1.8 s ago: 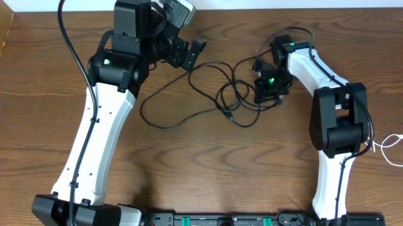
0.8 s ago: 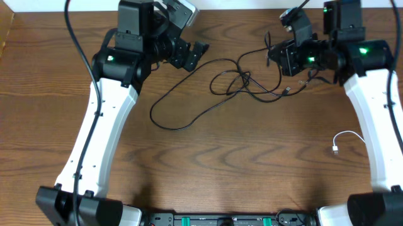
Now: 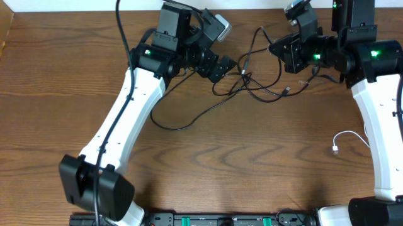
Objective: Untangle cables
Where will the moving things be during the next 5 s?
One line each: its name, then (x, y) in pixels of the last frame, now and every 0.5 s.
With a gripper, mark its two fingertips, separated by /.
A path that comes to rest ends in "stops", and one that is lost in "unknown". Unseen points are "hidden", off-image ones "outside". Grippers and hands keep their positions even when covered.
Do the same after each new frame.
long black cable: (217, 87) (217, 87) (219, 86) (220, 86) (219, 86) (219, 86) (219, 87) (214, 84) (211, 82) stops
robot's left gripper: (213, 42)/(235, 64) (215, 58)/(235, 75) (217, 64)/(235, 80) (223, 66)/(241, 83) (224, 69)/(242, 85) (230, 70)/(247, 87) (232, 80)/(247, 93) (231, 85)/(231, 85) (213, 76)/(230, 89) (213, 75)/(228, 86) (213, 76)/(230, 89)
robot's right gripper: (270, 48)/(270, 48) (272, 48)/(272, 48) (279, 46)/(279, 46) (278, 47)/(278, 47) (278, 49)/(278, 49) (273, 50)/(273, 50) stops

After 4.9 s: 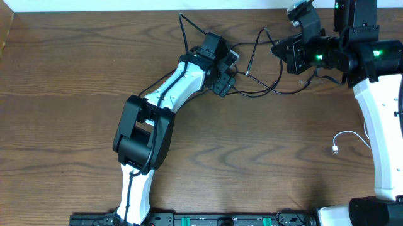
long black cable: (211, 82) (209, 81) (208, 74) (189, 69) (142, 66) (124, 66) (174, 67) (218, 84) (210, 105) stops
short black USB cable: (256, 77) (256, 82) (253, 78) (232, 74) (185, 70) (165, 67) (212, 68) (266, 83) (268, 97) stops
robot's left gripper: (213, 75)/(230, 88) (220, 87)/(221, 88) (218, 75)/(219, 75) (190, 46)/(191, 46) (118, 40)/(119, 40) (107, 40)/(108, 41) (183, 43)/(184, 43) (235, 59)/(237, 60) (211, 37)/(237, 60) (166, 25)/(195, 42) (156, 24)/(186, 39)
robot's right gripper: (273, 50)/(273, 50) (273, 50)/(273, 50) (275, 50)/(275, 50) (293, 48)/(293, 48) (342, 54)/(342, 54) (350, 56)/(350, 56) (343, 55)/(343, 55) (339, 56)/(346, 56) (301, 59)/(321, 56) (251, 77)/(268, 72) (232, 91)/(247, 87)

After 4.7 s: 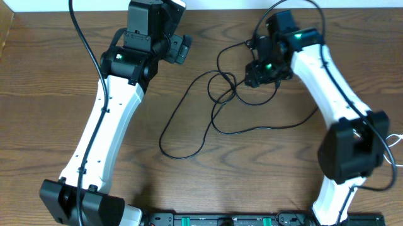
long black cable: (209, 105) (209, 105) (209, 105) (209, 105) (209, 105) (209, 105) (210, 105) (218, 110) (226, 95) (232, 82) (234, 83)
robot's left gripper: (155, 24)/(185, 39) (156, 24)/(186, 39) (159, 24)/(189, 40) (159, 24)/(190, 40) (160, 24)/(190, 40) (163, 24)/(193, 41) (163, 24)/(193, 41) (163, 24)/(193, 41) (163, 25)/(193, 41) (176, 31)/(204, 48) (210, 44)/(232, 64)
robot's right gripper: (246, 83)/(262, 78) (227, 93)/(242, 89) (231, 92)/(247, 87) (230, 93)/(246, 89) (225, 97)/(241, 93) (225, 98)/(242, 93) (226, 101)/(242, 97) (234, 99)/(234, 99) (234, 90)/(234, 90) (256, 62)/(256, 62) (256, 63)/(256, 63)

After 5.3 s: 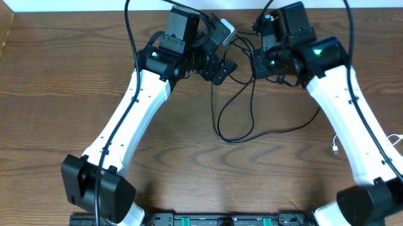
long black cable: (234, 83) (237, 82) (236, 82) (234, 81) (217, 76) (191, 71) (195, 79) (202, 83) stops
short black USB cable: (268, 100) (270, 99) (269, 99) (269, 99) (263, 96) (251, 95) (246, 100) (246, 102) stops
robot's left gripper: (214, 45)/(236, 66) (217, 45)/(238, 67) (222, 46)/(241, 68) (231, 56)/(232, 57) (210, 46)/(211, 47) (153, 37)/(154, 37) (199, 46)/(200, 46) (207, 41)/(208, 41) (212, 41)/(213, 41) stops
robot's right gripper: (255, 62)/(255, 62) (259, 59)/(259, 59) (254, 61)/(254, 61) (253, 61)/(253, 61) (256, 62)/(256, 62) (277, 61)/(277, 61) (257, 67)/(276, 61) (240, 70)/(253, 62) (225, 70)/(234, 61) (220, 70)/(226, 61) (213, 74)/(226, 56)

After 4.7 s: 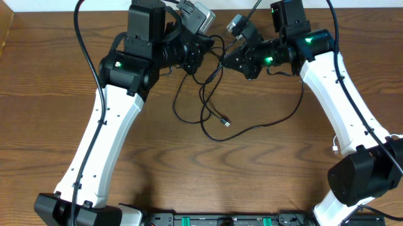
robot's right gripper: (223, 63)/(223, 63) (208, 76)/(220, 59) (220, 63)/(220, 63) (214, 68)/(227, 56) (226, 60)/(241, 48) (239, 56)/(260, 41) (241, 40)/(266, 23) (237, 44)/(260, 29) (245, 31)/(246, 30) (237, 44)/(243, 41) (229, 43)/(248, 31)

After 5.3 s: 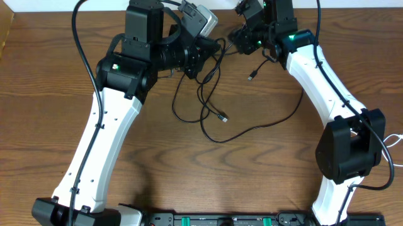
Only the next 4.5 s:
long black cable: (207, 79) (208, 77) (214, 70) (201, 59) (173, 57) (178, 64) (202, 76) (216, 83) stops
short black USB cable: (247, 104) (247, 104) (246, 104) (241, 101) (232, 95) (230, 95) (231, 97) (232, 99) stops
robot's left gripper: (218, 45)/(219, 46) (218, 44)/(219, 45) (204, 38)/(205, 38) (154, 24)/(155, 25) (104, 23)/(105, 23) (127, 23)/(129, 24) (212, 43)/(213, 44) (233, 54)/(234, 55) (231, 53)/(232, 54) (225, 50)/(226, 51)
robot's right gripper: (232, 35)/(243, 28) (246, 42)/(246, 42) (278, 55)/(278, 55) (310, 53)/(310, 53) (378, 60)/(378, 60) (346, 56)/(362, 58) (324, 55)/(338, 54) (294, 57)/(313, 53) (244, 70)/(255, 63) (245, 70)/(256, 60)

